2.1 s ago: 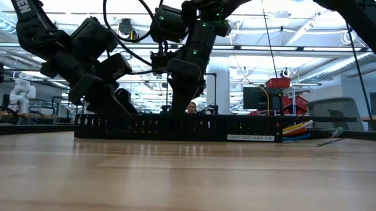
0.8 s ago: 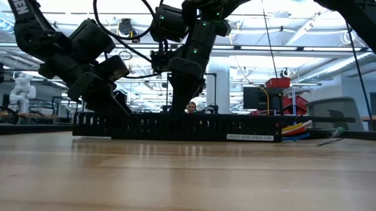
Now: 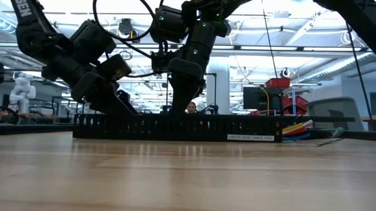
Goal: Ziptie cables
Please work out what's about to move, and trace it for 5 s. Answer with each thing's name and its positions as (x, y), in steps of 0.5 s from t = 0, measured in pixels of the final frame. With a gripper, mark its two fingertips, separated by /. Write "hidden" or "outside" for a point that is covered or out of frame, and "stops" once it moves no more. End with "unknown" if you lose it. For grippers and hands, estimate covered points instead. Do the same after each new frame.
robot's right gripper: (174, 118)/(177, 119) (174, 118)/(177, 119) (174, 118)/(177, 119) (169, 117)/(173, 118) (158, 111)/(162, 113) (158, 111)/(162, 113) (159, 111)/(163, 113) (153, 106)/(159, 109) (157, 106)/(163, 109) (169, 122)/(174, 122) (170, 123)/(175, 123)

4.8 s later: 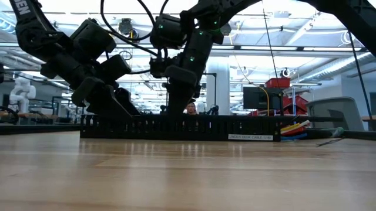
robot's left gripper: (142, 119)/(133, 121) (142, 119)/(133, 121) (141, 121)/(132, 122) (138, 130)/(126, 134) (145, 121)/(136, 124) (142, 120)/(134, 121) (142, 120)/(132, 120) stops

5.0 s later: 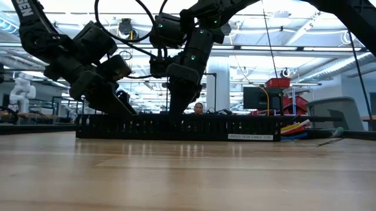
black slotted cable tray: (179, 128) (177, 127) (177, 127) (177, 126) (173, 125) (183, 127) stops
bundle of coloured cables: (201, 130) (200, 128) (199, 128) (199, 128) (196, 127) (207, 129) stops
black zip tie: (134, 118) (133, 118) (133, 118) (133, 118) (132, 115) (137, 114) (141, 115) (141, 115) (137, 115) stops
robot's left gripper: (140, 120)/(133, 118) (139, 121)/(133, 119) (140, 120)/(134, 120) (141, 120)/(134, 119) (141, 121)/(133, 123) (144, 102)/(137, 100) (138, 106)/(127, 100) (144, 109)/(133, 103) (142, 126)/(133, 125) (143, 125)/(134, 124) (138, 130)/(132, 130)
robot's right gripper: (171, 122)/(174, 123) (165, 120)/(169, 121) (163, 119)/(167, 121) (163, 119)/(167, 121) (161, 118)/(165, 120) (175, 121)/(177, 123) (180, 123)/(181, 124) (179, 124)/(180, 124) stops

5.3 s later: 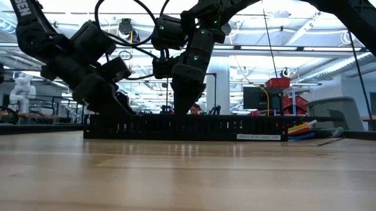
robot's left gripper: (140, 123)/(133, 121) (140, 123)/(131, 120) (141, 121)/(134, 118) (140, 122)/(133, 119) (137, 130)/(130, 128) (139, 127)/(133, 125) (138, 128)/(133, 125) (139, 127)/(134, 125) stops
robot's right gripper: (176, 123)/(178, 124) (176, 123)/(178, 124) (175, 123)/(177, 124) (174, 123)/(176, 124) (174, 123)/(176, 124) (174, 123)/(176, 124) (174, 123)/(176, 124) (174, 123)/(176, 124) (174, 123)/(176, 124) (167, 121)/(170, 122) (159, 118)/(163, 119)

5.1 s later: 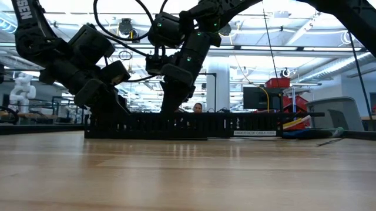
robot's left gripper: (140, 126)/(136, 125) (141, 124)/(137, 123) (142, 123)/(137, 123) (142, 123)/(137, 125) (142, 106)/(128, 104) (134, 109)/(126, 113) (131, 118)/(125, 120) (134, 116)/(129, 116) (132, 125)/(122, 127) (135, 123)/(127, 124) (134, 124)/(127, 124)
robot's right gripper: (159, 118)/(163, 119) (160, 118)/(163, 119) (159, 117)/(162, 118) (159, 117)/(163, 118) (169, 120)/(171, 121) stops

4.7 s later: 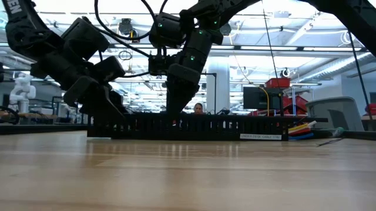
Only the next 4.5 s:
robot's left gripper: (134, 124)/(127, 124) (134, 123)/(127, 124) (138, 125)/(133, 125) (132, 128)/(128, 124) (130, 116)/(128, 112) (136, 105)/(134, 98) (131, 114)/(126, 111) (130, 117)/(127, 114) (131, 119)/(127, 119) (132, 122)/(128, 123)

